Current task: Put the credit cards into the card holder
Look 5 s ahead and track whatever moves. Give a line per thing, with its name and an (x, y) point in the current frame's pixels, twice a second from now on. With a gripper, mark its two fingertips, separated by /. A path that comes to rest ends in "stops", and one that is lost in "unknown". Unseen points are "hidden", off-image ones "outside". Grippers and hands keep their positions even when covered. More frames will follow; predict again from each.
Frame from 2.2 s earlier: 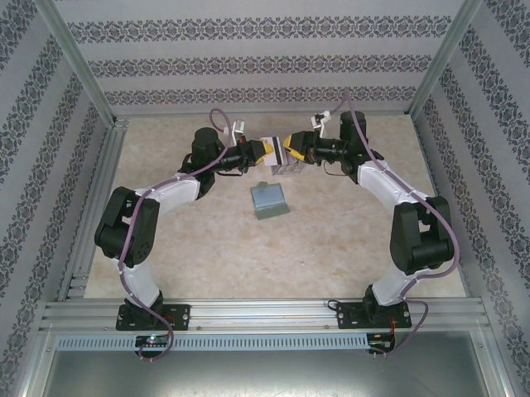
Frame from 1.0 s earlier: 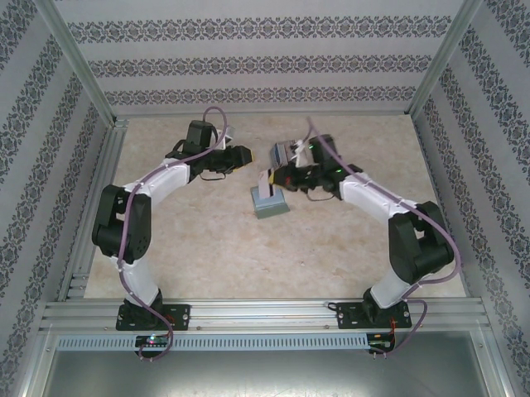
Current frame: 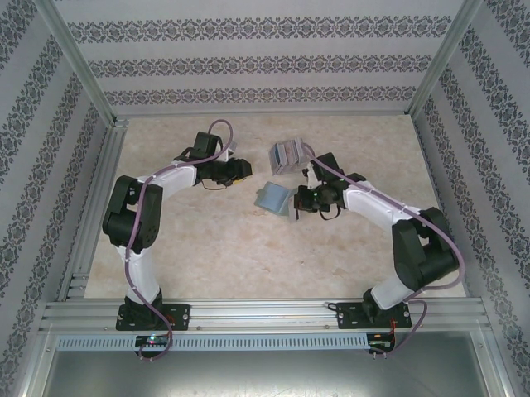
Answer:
white card with black stripe: (294, 208) (292, 204) (289, 200) (288, 199) (287, 200) (286, 199) (282, 200) (280, 201) stops
robot's left gripper: (246, 177)/(253, 174) (257, 183)/(264, 180) (257, 192)/(264, 189) (258, 194)/(263, 192) (259, 195)/(264, 193) stops
robot's right gripper: (296, 206)/(296, 206) (296, 199)/(296, 199) (294, 197)/(294, 197) (292, 195)/(292, 195) (292, 198)/(293, 198) (290, 197)/(290, 198) (283, 199)/(283, 199) (282, 198)/(287, 200) (291, 202)/(292, 202) (287, 206)/(288, 206) (279, 204)/(280, 204)

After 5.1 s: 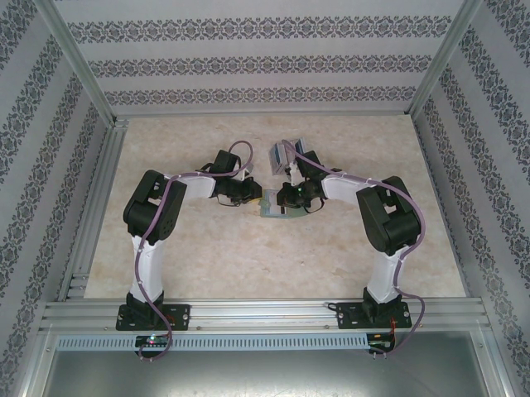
white card with black stripe: (278, 203) (277, 203) (276, 202) (275, 203) (277, 204) (279, 204) (279, 204) (282, 204) (286, 204) (290, 204) (293, 204)
green folding card holder: (284, 203) (284, 203) (283, 203) (283, 204) (286, 205) (288, 206) (289, 206) (291, 206) (294, 205) (297, 205) (298, 204)
robot's left gripper: (261, 198)/(263, 197) (261, 198)/(263, 198) (261, 198)/(263, 198) (260, 199)/(264, 197) (254, 206)/(262, 204) (257, 202)/(268, 205) (261, 206)/(272, 209) (266, 208)/(267, 208) (271, 208)/(272, 208) (276, 203)/(276, 203) (276, 203)/(276, 203)
robot's right gripper: (278, 203)/(279, 204) (288, 205)/(289, 205) (283, 211)/(285, 211) (279, 207)/(281, 207) (285, 208)/(287, 209) (287, 208)/(289, 209) (287, 209)/(289, 209) (289, 209)/(290, 209) (292, 208)/(294, 208) (290, 203)/(297, 204) (282, 204)/(293, 205)

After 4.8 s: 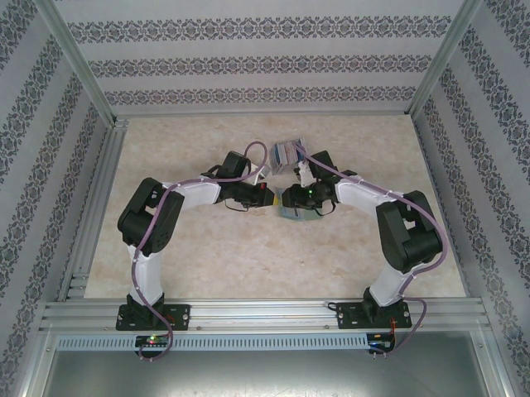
white card with black stripe: (292, 204) (294, 204) (295, 204) (298, 204) (302, 203) stops
robot's right gripper: (284, 203)/(293, 205) (282, 206)/(294, 205) (283, 208)/(294, 206) (288, 208)/(298, 207) (292, 205)/(298, 204) (297, 206)/(300, 206) (297, 202)/(299, 203) (297, 204)/(299, 205) (303, 202)/(305, 203) (312, 206)/(317, 209) (316, 205)/(326, 208)

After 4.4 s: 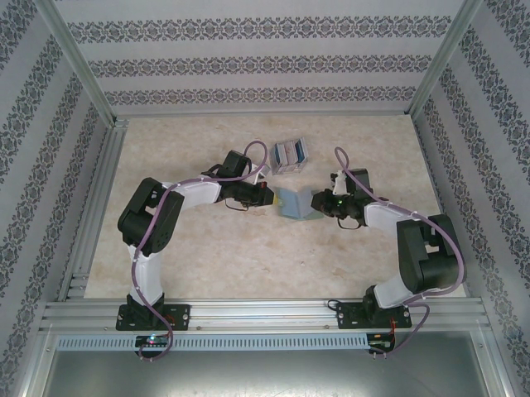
robot's left gripper: (275, 202)/(275, 202) (273, 205)/(274, 205) (265, 207)/(274, 206) (260, 190)/(269, 189) (250, 164)/(258, 160) (248, 150)/(256, 144) (247, 146)/(255, 138) (268, 151)/(276, 145) stops
robot's right gripper: (311, 203)/(313, 204) (316, 208)/(325, 212) (316, 196)/(327, 199) (312, 176)/(323, 179) (305, 147)/(317, 150) (305, 135)/(317, 139) (300, 142)/(311, 146) (292, 147)/(304, 151) stops

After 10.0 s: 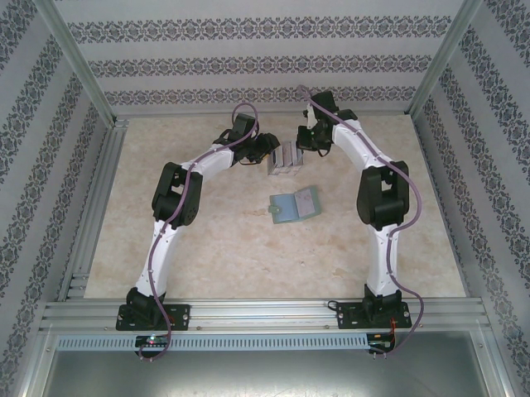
pale card with black stripe: (296, 149) (297, 167) (298, 185) (299, 203) (297, 203) (294, 203) (291, 202) (291, 203) stops
robot's left gripper: (269, 153)/(277, 146) (267, 154)/(275, 147) (255, 171)/(265, 167) (262, 205)/(271, 202) (266, 208)/(275, 206) stops
robot's right gripper: (300, 146)/(301, 146) (307, 144)/(308, 144) (304, 186)/(304, 186) (303, 203)/(303, 203) (300, 204)/(301, 204) (297, 203)/(297, 203) (295, 202)/(295, 203) (291, 208)/(299, 209) (301, 200)/(308, 200) (300, 198)/(305, 198) (290, 198)/(294, 198)

